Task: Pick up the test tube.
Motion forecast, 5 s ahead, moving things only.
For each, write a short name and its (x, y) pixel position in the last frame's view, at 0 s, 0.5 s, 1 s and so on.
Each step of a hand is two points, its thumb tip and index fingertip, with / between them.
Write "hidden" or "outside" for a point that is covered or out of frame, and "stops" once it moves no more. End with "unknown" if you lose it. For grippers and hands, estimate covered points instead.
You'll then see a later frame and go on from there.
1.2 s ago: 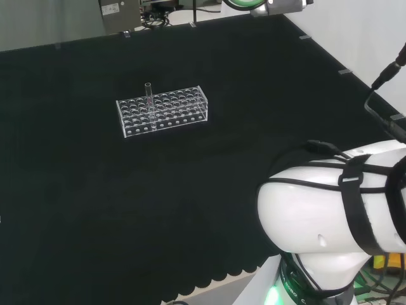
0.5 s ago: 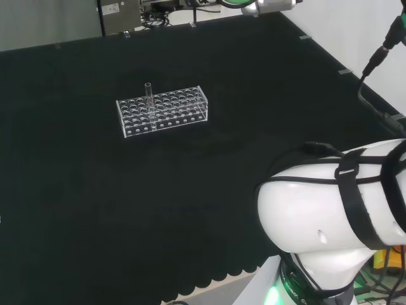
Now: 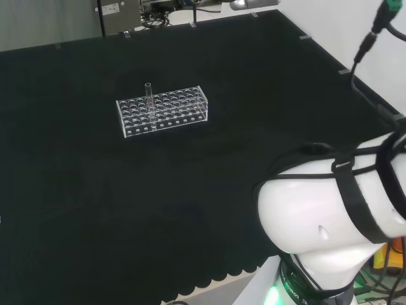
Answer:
white and black robot hand: outside outside (155, 32)/(149, 29) (146, 54)/(141, 51) (141, 72)/(137, 69) (144, 86)/(141, 82) (147, 97)/(143, 93) (147, 98)/(143, 95) stops

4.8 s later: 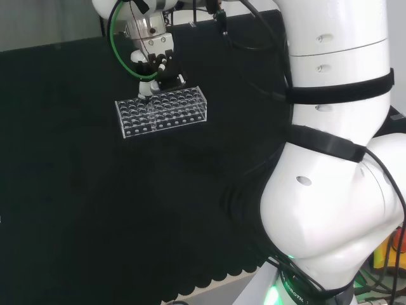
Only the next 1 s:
clear glass test tube: (150, 107) (149, 100) (149, 91)
white and black robot hand: (147, 100)/(141, 98) (147, 97)/(140, 95) (148, 88)/(141, 86)

